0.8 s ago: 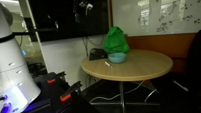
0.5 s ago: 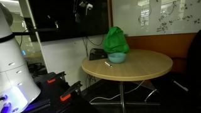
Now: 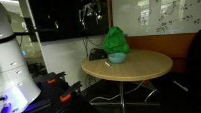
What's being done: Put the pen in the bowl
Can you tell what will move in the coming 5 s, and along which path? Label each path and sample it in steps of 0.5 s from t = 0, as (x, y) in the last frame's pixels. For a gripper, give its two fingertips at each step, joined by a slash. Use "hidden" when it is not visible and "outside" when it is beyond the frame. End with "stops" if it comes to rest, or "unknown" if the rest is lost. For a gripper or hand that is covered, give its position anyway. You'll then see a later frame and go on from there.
white pen: (108, 64) (108, 64) (108, 64) (108, 64) (108, 64) (108, 64) (108, 64) (108, 64) (107, 60) (108, 56) (113, 52)
light blue bowl: (117, 58) (117, 58) (117, 58) (117, 58) (117, 58) (117, 58) (119, 57) (120, 57) stops
black robot gripper: (84, 29)/(97, 24) (92, 44)/(105, 41) (95, 49)/(108, 46) (94, 51)/(106, 49) (98, 57)/(109, 55) (102, 63)/(112, 61) (105, 65)/(112, 64) (107, 65)/(110, 65) (106, 62)/(109, 61) (108, 58)/(110, 57) (113, 53)/(114, 53)

